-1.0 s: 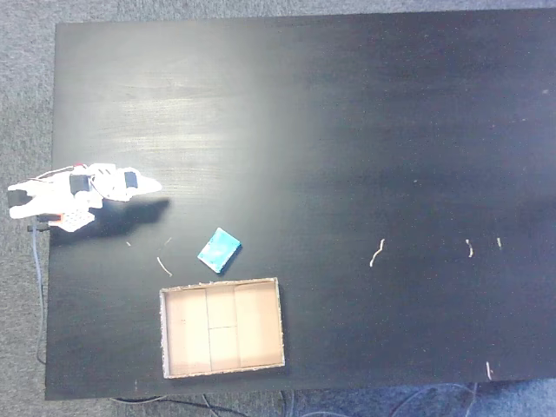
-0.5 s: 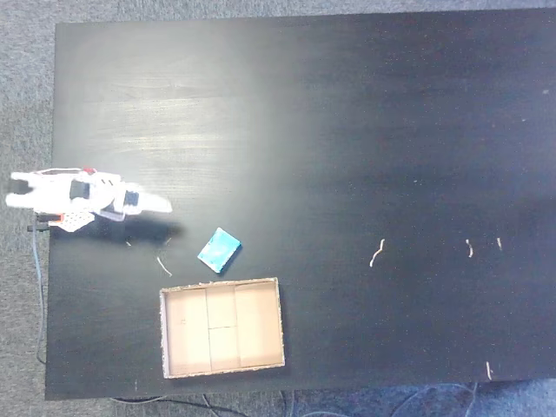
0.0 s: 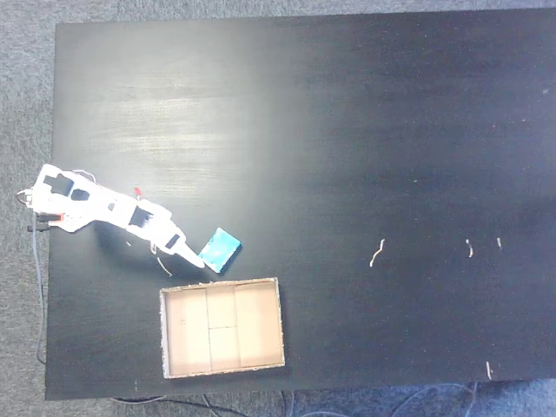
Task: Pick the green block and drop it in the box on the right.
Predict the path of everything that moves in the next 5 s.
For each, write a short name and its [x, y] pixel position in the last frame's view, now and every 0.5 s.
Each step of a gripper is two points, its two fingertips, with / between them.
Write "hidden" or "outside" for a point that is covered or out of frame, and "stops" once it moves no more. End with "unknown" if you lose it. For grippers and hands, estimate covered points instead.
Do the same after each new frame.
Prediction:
blue-green block: [219, 250] [219, 250] [217, 249] [194, 264] [201, 304] [208, 313] [208, 319] [208, 325] stops
white robot gripper: [203, 266]/[191, 259] [239, 266]/[211, 254] [230, 258]/[212, 252] [203, 270]/[193, 265] [210, 312]/[199, 303] [209, 302]/[197, 291] [189, 255]/[181, 249] [169, 207]/[165, 206] [161, 189]/[159, 189] stops

